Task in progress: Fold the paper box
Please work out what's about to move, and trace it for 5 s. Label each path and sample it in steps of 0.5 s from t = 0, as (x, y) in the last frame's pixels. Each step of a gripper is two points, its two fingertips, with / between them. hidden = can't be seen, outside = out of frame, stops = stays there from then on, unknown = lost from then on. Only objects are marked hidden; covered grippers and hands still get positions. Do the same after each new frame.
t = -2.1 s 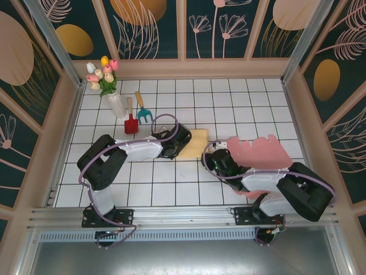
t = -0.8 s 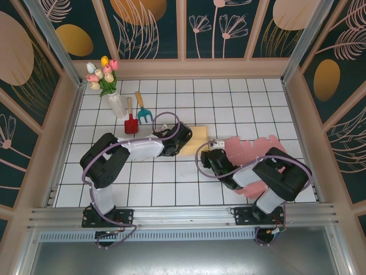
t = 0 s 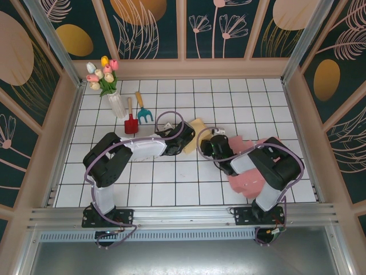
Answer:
robot's left gripper: (177, 146)/(187, 137) (173, 151)/(186, 142) (166, 125)/(182, 120) (179, 130)/(193, 128) (182, 129)/(195, 127) (173, 129)/(187, 125) (168, 143)/(181, 139) (174, 143)/(187, 139) (171, 142)/(184, 137) (160, 137)/(173, 130) (166, 151)/(177, 143)
robot's right gripper: (204, 142)/(208, 142) (207, 141)/(208, 141) (209, 131)/(209, 131) (205, 133)/(205, 133) (203, 130)/(203, 130) (207, 135)/(207, 135) (202, 157)/(202, 157) (193, 157)/(193, 157) (191, 155)/(191, 155) (193, 138)/(204, 137) (193, 125)/(204, 123)

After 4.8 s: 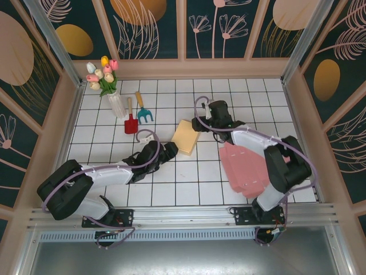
yellow paper box: (185, 137) (186, 137) (186, 137) (183, 128) (179, 120) (174, 120) stops
pink paper box blank: (256, 166) (256, 166) (256, 166) (256, 166) (256, 166) (256, 166) (256, 166) (256, 166) (256, 166) (253, 161) (247, 151)
robot's left gripper: (163, 153)/(174, 146) (170, 151)/(180, 143) (173, 151)/(183, 143) (173, 140)/(183, 131) (165, 121)/(177, 113) (157, 114)/(169, 106) (154, 114)/(167, 106) (138, 116)/(153, 110) (122, 140)/(135, 136) (129, 150)/(143, 146) (129, 149)/(143, 145)
robot's right gripper: (195, 122)/(206, 120) (188, 123)/(199, 120) (186, 126)/(196, 123) (191, 123)/(199, 121) (187, 112)/(196, 112) (181, 121)/(189, 122) (180, 119)/(190, 119) (205, 120)/(217, 119) (212, 134)/(218, 118) (227, 139)/(225, 125) (227, 144)/(226, 140)

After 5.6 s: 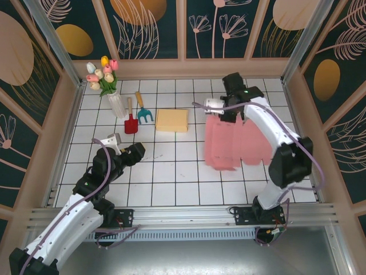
pink paper box blank: (240, 140) (212, 129) (185, 117) (180, 120) (181, 125) (177, 130) (190, 146) (196, 160) (196, 164) (194, 162) (194, 157)
robot's left gripper: (129, 149)/(142, 144) (129, 128)/(141, 124) (135, 121)/(149, 121) (141, 117)/(155, 120) (154, 122)/(154, 122) (166, 130)/(166, 131) (181, 146)/(181, 146) (179, 153)/(179, 154) (178, 156)/(178, 156) (177, 155)/(178, 155) (167, 139)/(174, 147)
robot's right gripper: (221, 114)/(221, 114) (224, 83)/(224, 83) (218, 96)/(218, 96) (215, 109)/(215, 109) (215, 112)/(217, 110) (208, 128)/(213, 107) (205, 137)/(204, 118) (209, 135)/(208, 119) (211, 135)/(210, 125) (209, 135)/(208, 129) (211, 129)/(211, 128)

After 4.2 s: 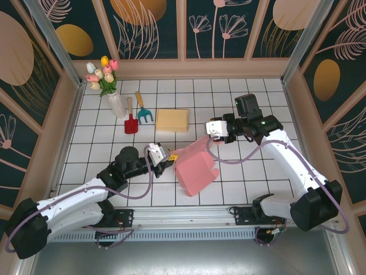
pink paper box blank: (196, 163) (194, 161) (197, 151) (202, 150) (204, 154) (203, 154) (203, 153) (202, 153) (202, 153) (200, 153) (206, 162)
robot's left gripper: (177, 155)/(178, 156) (176, 153)/(177, 154) (150, 129)/(159, 134) (163, 132)/(170, 132) (176, 127)/(180, 126) (187, 127)/(190, 127) (181, 134)/(186, 134) (171, 143)/(174, 143) (186, 145)/(188, 145) (163, 138)/(171, 139) (146, 149)/(154, 149)
robot's right gripper: (211, 135)/(210, 126) (209, 133)/(209, 133) (217, 124)/(217, 123) (219, 128)/(219, 128) (219, 130)/(219, 130) (218, 130)/(218, 129) (218, 133)/(218, 133) (218, 131)/(218, 131) (220, 129)/(220, 129) (216, 129)/(216, 129) (213, 138)/(213, 138)

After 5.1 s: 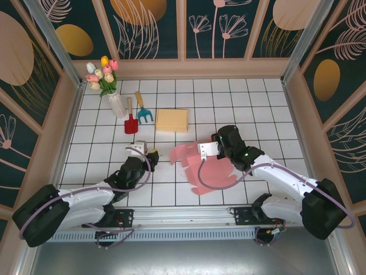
robot's left gripper: (147, 149)/(156, 150) (158, 155)/(165, 157) (161, 152)/(168, 154) (143, 151)/(151, 152) (151, 157)/(159, 159) (164, 156)/(171, 159) (173, 158)/(178, 160) (180, 158)/(184, 161) (184, 158)/(187, 160) (165, 154)/(171, 156) (149, 152)/(161, 155)
robot's right gripper: (213, 138)/(213, 138) (217, 145)/(217, 145) (212, 140)/(212, 140) (205, 140)/(205, 140) stops

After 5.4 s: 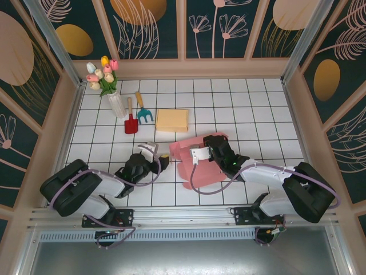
pink paper box blank: (202, 160) (202, 160) (202, 160) (202, 159) (200, 159) (198, 159) (196, 158) stops
robot's left gripper: (156, 151)/(168, 155) (171, 151)/(178, 156) (179, 151)/(184, 155) (178, 144)/(185, 147) (181, 142)/(182, 142) (176, 141)/(180, 141) (174, 143)/(178, 143) (173, 142)/(176, 143) (166, 143)/(176, 145) (169, 142)/(178, 144) (172, 141)/(174, 141)

